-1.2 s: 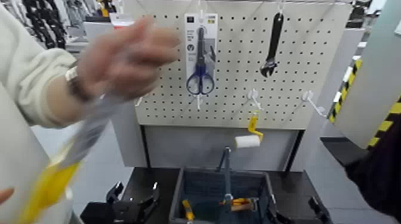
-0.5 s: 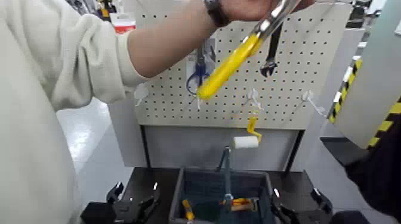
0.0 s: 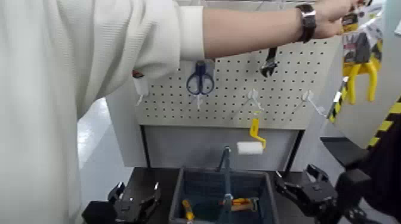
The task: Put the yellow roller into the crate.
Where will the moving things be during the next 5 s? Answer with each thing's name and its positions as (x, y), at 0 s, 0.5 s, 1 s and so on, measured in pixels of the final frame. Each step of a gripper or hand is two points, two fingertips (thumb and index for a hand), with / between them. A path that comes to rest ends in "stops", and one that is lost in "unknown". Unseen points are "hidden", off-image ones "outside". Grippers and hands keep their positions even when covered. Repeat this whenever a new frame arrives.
packaged yellow pliers: (362, 55) (358, 56) (352, 56) (345, 54) (340, 53) (343, 54) (345, 55) (342, 53) stops
hand on the right: (355, 5)/(363, 1) (360, 8)/(370, 1) (198, 3)/(210, 5) (100, 0)/(114, 8) outside outside outside outside outside outside outside
robot's right gripper: (276, 178)/(309, 169) (275, 158)/(302, 145) (268, 147)/(291, 131) (260, 141)/(280, 125) (252, 137)/(271, 121) (245, 136)/(261, 122) (245, 129)/(251, 124) (247, 128)/(248, 127) (249, 128)/(250, 127) (255, 127)/(256, 127) (258, 128)/(259, 128)

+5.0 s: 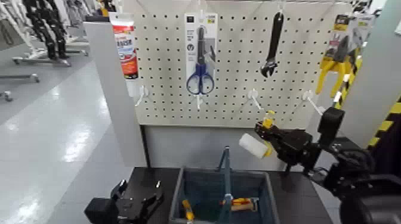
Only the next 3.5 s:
yellow paint roller: (259, 138) (258, 155) (249, 176) (240, 198) (228, 213) (218, 215) stops
yellow-handled brush: (189, 212) (189, 212) (189, 212) (189, 212) (192, 212) (199, 212) stops
robot's right gripper: (258, 128)/(259, 128) (261, 144)/(261, 144) (250, 164)/(251, 164) (241, 178)/(241, 178) (239, 183)/(249, 178) (246, 184)/(266, 174) (258, 183)/(287, 175) (266, 191)/(302, 188)

